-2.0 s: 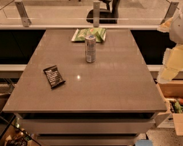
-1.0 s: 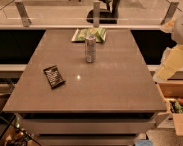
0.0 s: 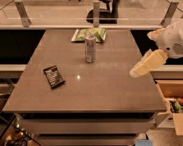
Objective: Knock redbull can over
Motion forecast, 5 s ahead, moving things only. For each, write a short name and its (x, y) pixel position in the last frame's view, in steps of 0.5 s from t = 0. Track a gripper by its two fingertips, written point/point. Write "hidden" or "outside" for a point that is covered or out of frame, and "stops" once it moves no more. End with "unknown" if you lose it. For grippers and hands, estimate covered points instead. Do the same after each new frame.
silver Red Bull can: (91, 49) (91, 49) (91, 49) (91, 49) (91, 49) (91, 49) (91, 49) (91, 49) (90, 49) (88, 49) (86, 50)
robot gripper: (132, 74)/(148, 35) (121, 71)/(137, 37) (109, 69)/(126, 38) (100, 67)/(116, 40) (93, 66)/(111, 40) (86, 65)/(104, 39) (79, 62)/(97, 35) (78, 61)/(96, 35) (78, 58)/(93, 37) (78, 54)/(89, 40) (79, 50)/(86, 43)

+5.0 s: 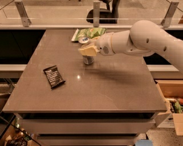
silver Red Bull can: (86, 50) (86, 50) (85, 50) (88, 48) (92, 46) (97, 45) (101, 44) (103, 46) (104, 51) (105, 54) (105, 55)
robot gripper: (79, 50)/(86, 43) (79, 50)/(85, 43) (78, 50)/(85, 42) (80, 48)/(86, 41) (84, 47)/(90, 40) (88, 47)/(95, 39) (93, 46)/(99, 39) (94, 49)/(101, 41) (96, 53)/(101, 45) (97, 56)/(102, 48) (97, 58)/(102, 49)

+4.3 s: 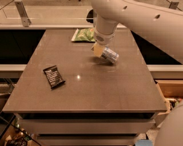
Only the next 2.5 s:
silver Red Bull can: (105, 53) (105, 54) (105, 55) (105, 56) stops
robot gripper: (97, 56)/(102, 47) (97, 58)/(102, 49) (98, 60)/(101, 51) (98, 61)/(101, 52) stops

